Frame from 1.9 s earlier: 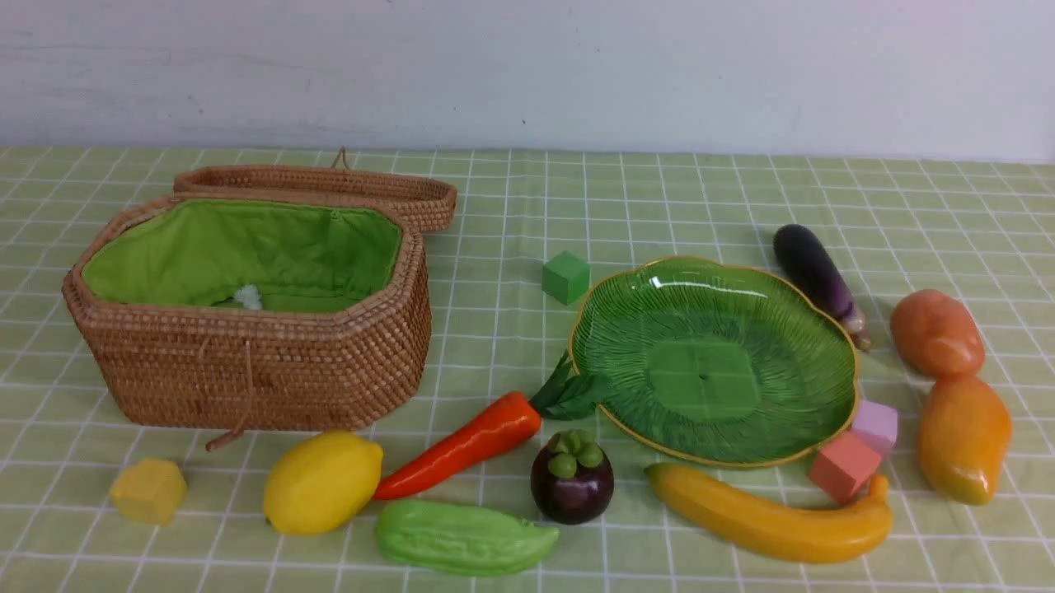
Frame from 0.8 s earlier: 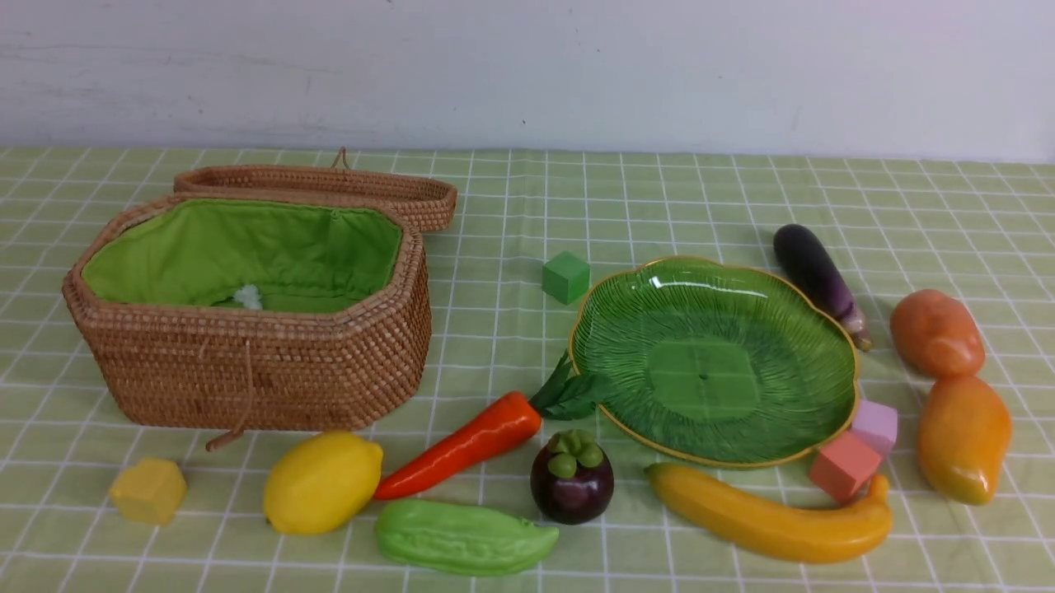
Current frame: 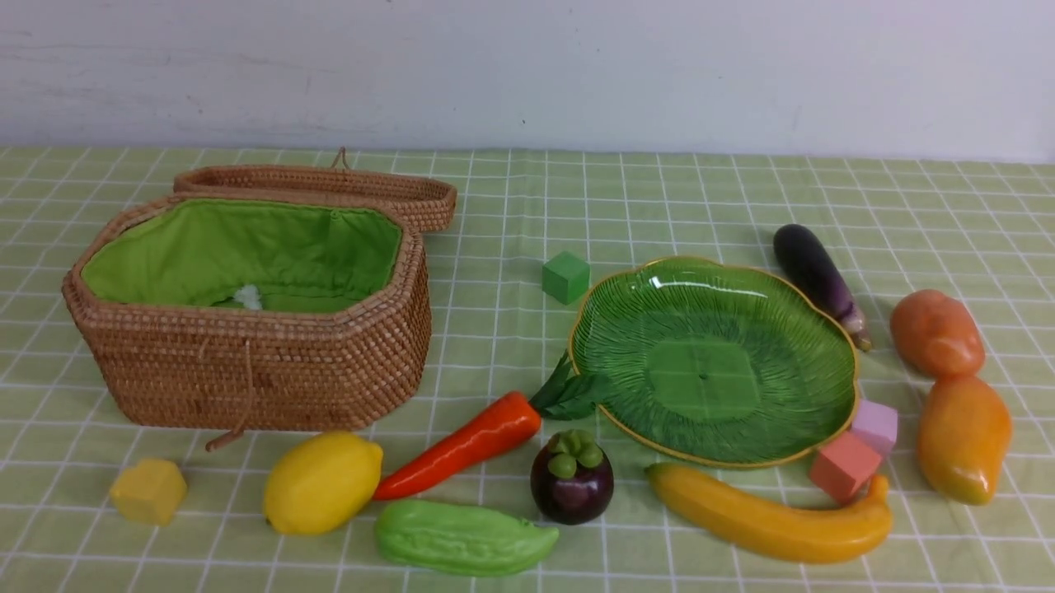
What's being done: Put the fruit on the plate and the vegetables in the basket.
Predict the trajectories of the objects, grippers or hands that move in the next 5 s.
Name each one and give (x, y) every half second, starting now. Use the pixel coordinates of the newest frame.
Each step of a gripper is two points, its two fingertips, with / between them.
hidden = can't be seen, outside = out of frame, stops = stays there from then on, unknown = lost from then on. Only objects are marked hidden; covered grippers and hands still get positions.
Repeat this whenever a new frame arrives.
yellow lemon: (323, 483) (323, 483) (323, 483) (323, 483) (323, 483) (323, 483) (325, 475) (325, 470) (316, 472) (296, 471) (292, 473)
robot's left gripper: outside outside (138, 519)/(138, 519) (250, 545)/(250, 545) (285, 546)/(286, 547) (292, 447)/(345, 495) (302, 443)/(355, 498) (309, 442)/(358, 493) (284, 450)/(339, 499) (299, 442)/(299, 442) (265, 434)/(340, 487)

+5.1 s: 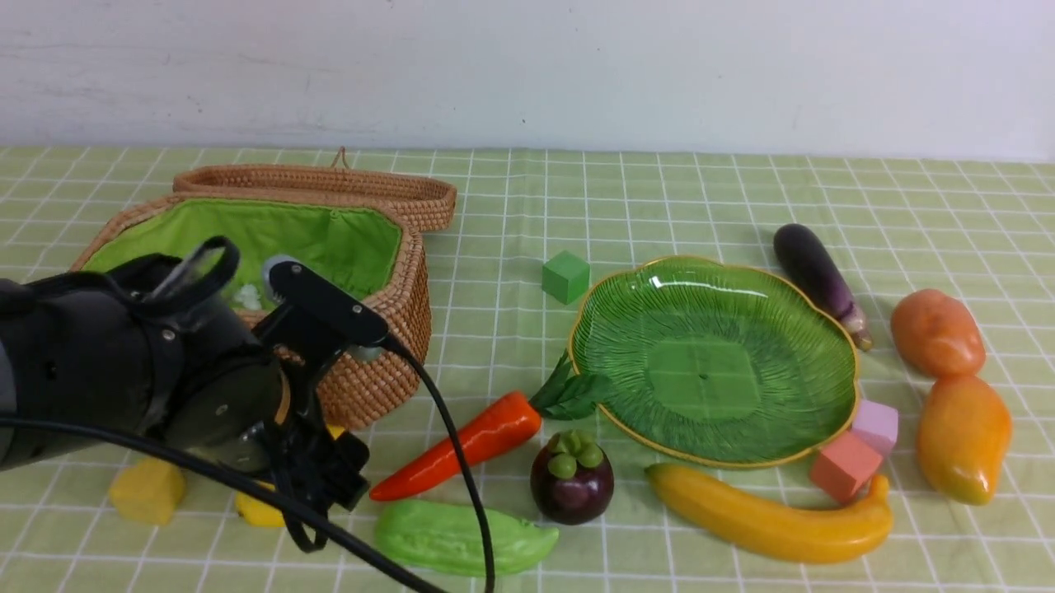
yellow lemon: (293, 474) (305, 468) (314, 474) (436, 439) (661, 386) (691, 376) (697, 372) stops
green bitter gourd: (465, 537) (465, 537) (465, 537) (465, 537) (465, 537) (465, 537) (465, 537) (465, 537) (465, 537) (462, 545) (453, 565)
robot's left gripper: (258, 427)/(335, 480) (285, 444)/(348, 493) (265, 444)/(339, 483) (481, 418)/(555, 473) (684, 350)/(750, 390) (692, 335)/(763, 378) (657, 326)/(657, 326) (449, 508)/(449, 508) (475, 507)/outside (475, 522)/(476, 591) (461, 546)/outside

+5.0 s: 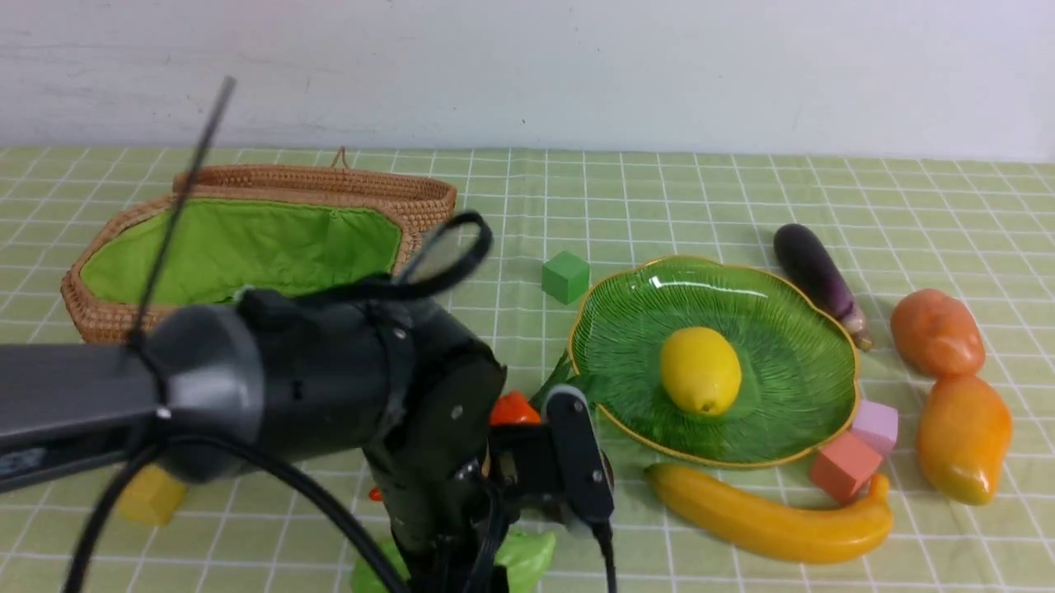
green bitter gourd: (453, 565) (327, 297) (257, 221) hidden hidden hidden hidden hidden hidden hidden hidden
orange carrot with leaves: (491, 433) (491, 433) (491, 433) (491, 433) (491, 433) (491, 433) (491, 433) (499, 420) (514, 362) (491, 300) (387, 197)
robot's left gripper: (461, 546)/outside (333, 232)/(386, 279) (210, 185)/(267, 215) (200, 206)/(282, 229) (478, 415)/(478, 415) (470, 432)/(499, 463) (454, 431)/(482, 470) (450, 444)/(472, 471) (471, 376)/(496, 407) (454, 320)/(482, 353) (338, 204)/(370, 236)

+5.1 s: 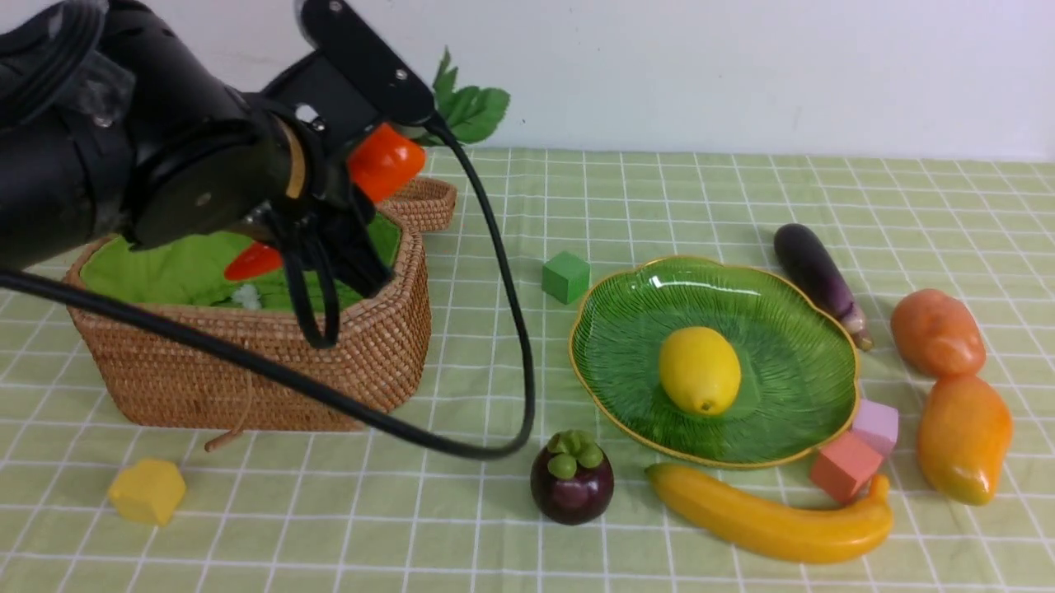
orange carrot with leaves: (366, 180) (293, 183) (269, 298) hidden hidden (274, 301) hidden hidden hidden hidden (274, 301)
purple mangosteen: (572, 478) (572, 478) (572, 478) (572, 478) hidden hidden hidden hidden hidden hidden (643, 320)
robot's left gripper: (317, 194)/(349, 226) (246, 187)/(277, 215) (204, 178)/(279, 235) (451, 370)/(451, 370) (578, 445)/(635, 502) (572, 441)/(621, 504) (555, 452)/(598, 510) (602, 336)/(658, 390) (649, 286)/(706, 320) (639, 288)/(710, 330) (582, 119)/(582, 119)

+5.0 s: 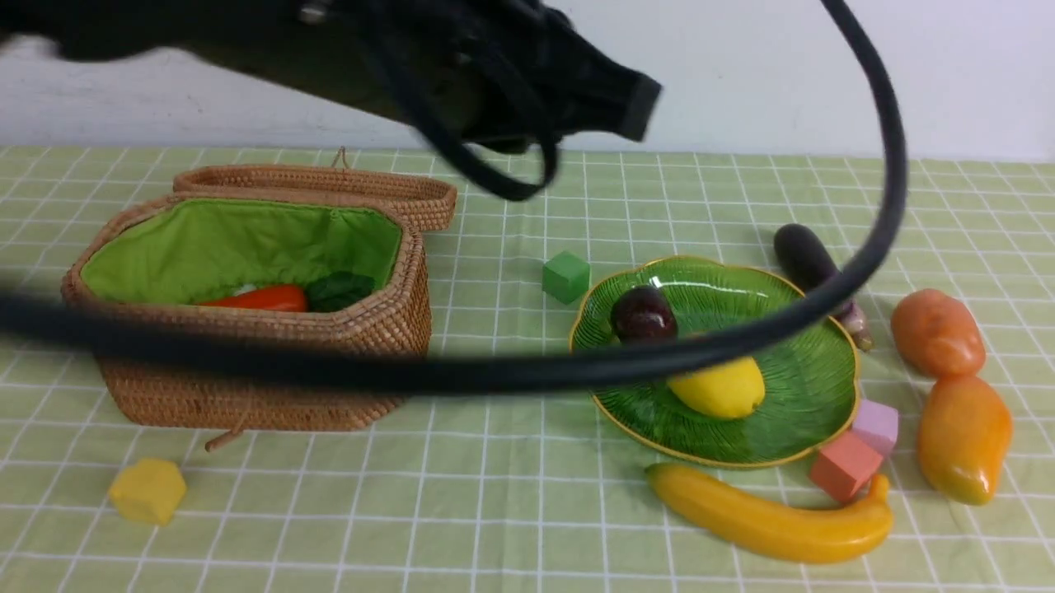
yellow banana: (771, 519) (771, 519) (771, 519) (771, 519) (771, 519) (771, 519) (771, 519) (780, 525) (790, 527) (778, 491) (754, 395)
robot's left gripper: (565, 111)/(565, 111) (72, 177)/(72, 177) outside outside outside (22, 448)/(22, 448) (22, 449)/(22, 449) (22, 449)/(22, 449) (22, 449)/(22, 449) (19, 440)/(20, 442) outside
robot's right gripper: outside (981, 382)/(1009, 368) (931, 441)/(959, 429) (788, 554)/(806, 521) (798, 560)/(819, 505) (762, 557)/(784, 489) (768, 562)/(786, 502) (769, 568)/(779, 527) (778, 579)/(789, 537) (794, 574)/(811, 531) (610, 367)/(639, 332)

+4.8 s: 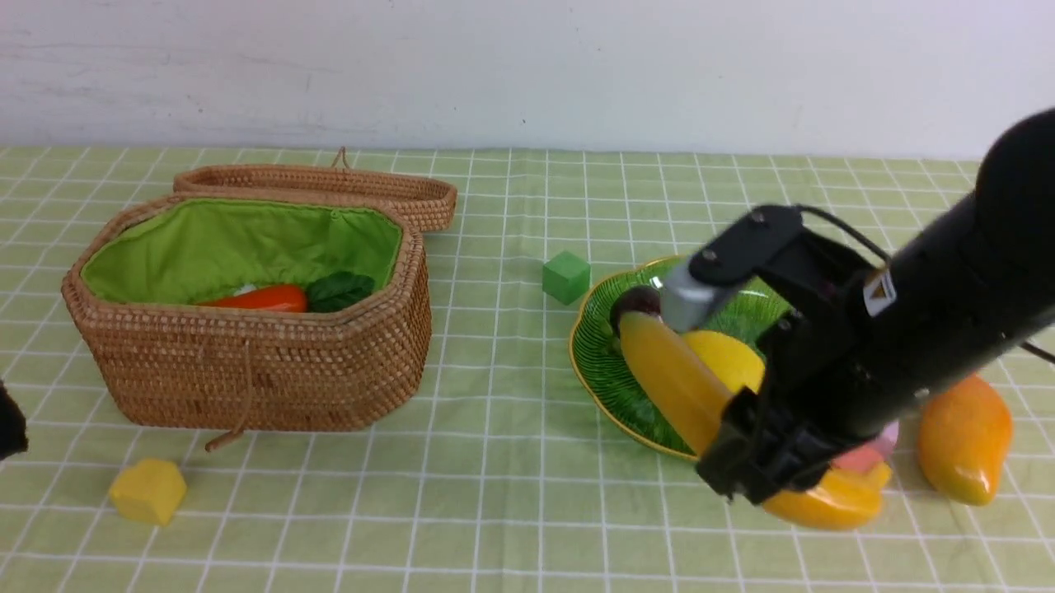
yellow lemon: (714, 371) (714, 371) (712, 371) (705, 374) (701, 375) (696, 376) (692, 377) (693, 377) (694, 377) (689, 378) (678, 381)
yellow banana: (738, 433) (777, 338) (802, 298) (799, 367) (778, 367) (757, 366) (740, 366) (740, 366) (740, 366) (730, 369) (724, 367)
orange-yellow mango: (964, 437) (964, 437) (964, 437) (964, 437) (966, 437) (967, 438) (958, 423) (907, 348) (848, 321) (806, 353) (803, 362)
robot's left gripper: (6, 404)/(7, 406) outside outside (7, 437)/(8, 440) (9, 444)/(12, 448) (11, 451)/(13, 454) (12, 458)/(14, 460) (14, 450)/(16, 454) outside outside outside
robot's right gripper: (721, 485)/(747, 448) (599, 272)/(632, 242) (748, 302)/(786, 295) (736, 335)/(798, 328) (890, 271)/(963, 263) (945, 397)/(1041, 431) (918, 440)/(998, 468) (932, 403)/(1014, 426) (774, 317)/(841, 326) (774, 328)/(850, 332) (958, 291)/(1022, 303)

